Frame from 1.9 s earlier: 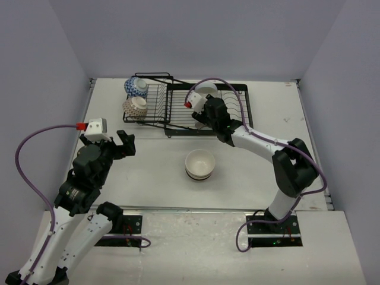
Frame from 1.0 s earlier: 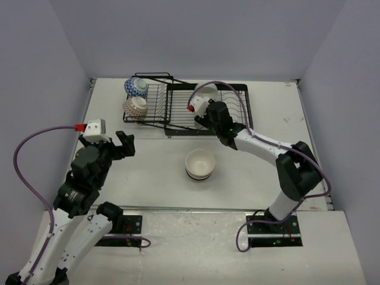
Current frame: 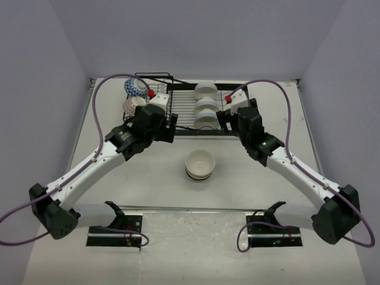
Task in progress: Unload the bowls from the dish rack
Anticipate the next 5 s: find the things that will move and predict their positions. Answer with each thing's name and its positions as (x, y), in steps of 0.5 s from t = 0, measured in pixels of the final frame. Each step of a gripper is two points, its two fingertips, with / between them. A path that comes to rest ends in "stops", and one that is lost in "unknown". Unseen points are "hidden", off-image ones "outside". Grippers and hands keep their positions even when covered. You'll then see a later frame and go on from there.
white bowl: (206, 119) (206, 119) (206, 119) (206, 119) (206, 119) (206, 119) (206, 119) (207, 118) (208, 116) (213, 113) (220, 110)
robot's left gripper: (147, 125)/(170, 131) (193, 114)/(206, 130) (196, 109)/(202, 122) (202, 111)/(204, 116) (201, 113)/(202, 113) (201, 113)/(201, 114) (199, 115)/(200, 115) (199, 115)/(199, 115) (202, 111)/(202, 111) (201, 109)/(201, 109) (205, 105)/(206, 105)
robot's right gripper: (225, 118)/(247, 111) (259, 131)/(281, 137) (260, 137)/(281, 142) (257, 138)/(278, 142) (256, 138)/(277, 142) (256, 139)/(277, 142) (255, 139)/(276, 141) (255, 139)/(276, 141) (253, 139)/(273, 141) (251, 139)/(272, 140) (246, 138)/(267, 141)

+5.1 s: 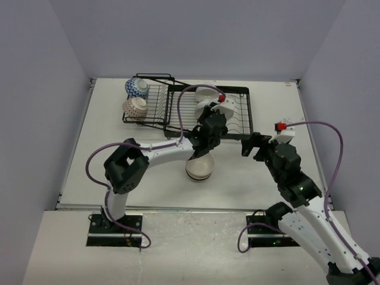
white bowl: (221, 110) (227, 120) (229, 128) (231, 142) (231, 154) (230, 161) stops
robot's left gripper: (206, 106)/(207, 106) (211, 114)/(211, 115) (214, 124)/(214, 124) (195, 117)/(219, 122) (167, 101)/(192, 104) (169, 101)/(192, 107) (189, 94)/(203, 109) (202, 100)/(210, 116) (204, 98)/(208, 108) (202, 100)/(203, 101) (201, 98)/(201, 99)
robot's right gripper: (243, 140)/(264, 141) (236, 131)/(254, 131) (240, 126)/(249, 126) (242, 140)/(244, 140) (240, 161)/(241, 162) (236, 155)/(255, 158) (261, 138)/(283, 144) (259, 144)/(280, 147) stops

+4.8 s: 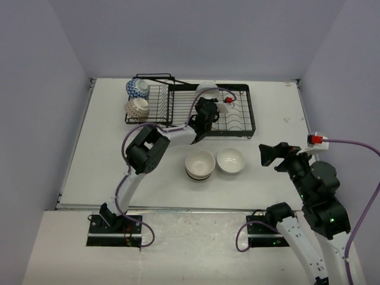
white bowl: (208, 106) (208, 105) (207, 101) (206, 99) (209, 95) (216, 91) (230, 103) (229, 125) (231, 136) (232, 157) (230, 157)
robot's left gripper: (201, 98)/(202, 99) (200, 98)/(201, 99) (198, 97)/(198, 97) (197, 95)/(197, 95) (199, 90)/(200, 91) (207, 85)/(207, 85) (213, 98)/(214, 98) (216, 119)/(217, 119) (201, 111)/(224, 120) (162, 102)/(189, 107) (165, 110)/(190, 116)
robot's right gripper: (261, 144)/(283, 146) (262, 145)/(284, 147) (262, 146)/(283, 146) (261, 146)/(282, 146) (260, 146)/(282, 146) (257, 144)/(278, 145) (242, 129)/(264, 131) (242, 124)/(244, 124) (247, 136)/(248, 136) (244, 159)/(245, 159) (240, 158)/(242, 159)

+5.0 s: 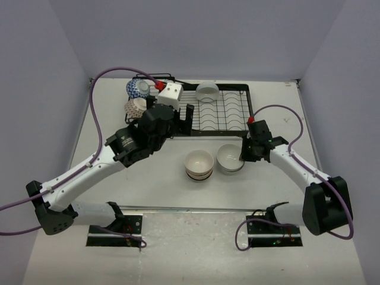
robot's left gripper: (165, 110)/(190, 116) (168, 109)/(193, 115) (171, 112)/(195, 118) (176, 113)/(199, 120) (185, 91)/(206, 101) (206, 86)/(214, 103) (195, 81)/(203, 97) (198, 86)/(202, 93) (200, 85)/(201, 85) (200, 85)/(200, 86) (197, 85)/(197, 86)
robot's right gripper: (240, 159)/(242, 159) (238, 155)/(246, 156) (244, 156)/(246, 156) (243, 158)/(245, 158) (248, 147)/(260, 148) (254, 146)/(268, 147) (251, 148)/(264, 147) (249, 149)/(262, 147) (248, 150)/(261, 147) stops

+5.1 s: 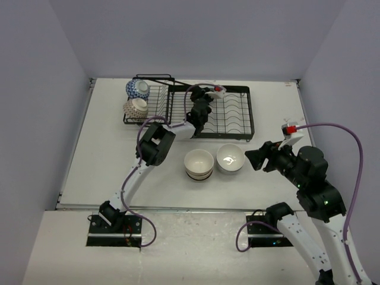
white bowl: (207, 92) (209, 92) (210, 92) (205, 89) (201, 87) (202, 88) (203, 88) (204, 88) (205, 88) (205, 87) (200, 84)
black wire dish rack: (189, 109) (190, 110) (190, 109) (186, 106) (184, 105) (185, 105) (185, 105) (186, 105) (186, 107) (186, 106) (184, 102)
robot's left gripper: (196, 85)/(197, 85) (198, 86)/(199, 86) (205, 85)/(205, 86) (194, 81)/(195, 82) (195, 81)/(195, 81) (196, 81)/(197, 83) (196, 81)/(198, 85) (197, 83)/(197, 83) (197, 83)/(197, 84) (196, 81)/(197, 82) (190, 77)/(191, 78)
robot's right gripper: (246, 151)/(259, 149) (246, 151)/(258, 148) (243, 153)/(255, 150) (242, 154)/(254, 150) (240, 156)/(252, 152) (241, 158)/(252, 153) stops

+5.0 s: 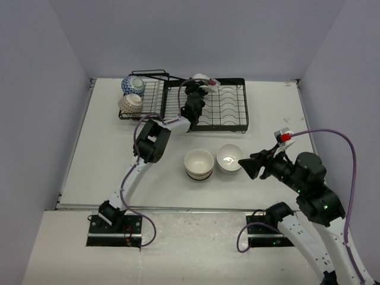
white bowl: (200, 83) (202, 87) (204, 86) (203, 86) (204, 87) (203, 89) (202, 85) (204, 81) (229, 79) (225, 119) (225, 126)
robot's left gripper: (191, 78)/(191, 78) (197, 81)/(198, 82) (197, 80)/(198, 80) (197, 79)/(198, 80) (200, 80)/(201, 81) (201, 81)/(201, 81) (199, 78)/(199, 79) (196, 72)/(196, 73) (214, 68)/(215, 68) (211, 114)/(212, 114) (212, 122)/(214, 123)
robot's right gripper: (239, 160)/(250, 155) (238, 161)/(249, 155) (237, 162)/(247, 156) (237, 163)/(246, 157) (236, 164)/(245, 157) (235, 166)/(244, 159) (235, 167)/(243, 160) (236, 165)/(246, 158) (250, 152)/(267, 149) (245, 123)/(262, 125) (238, 127)/(244, 128)

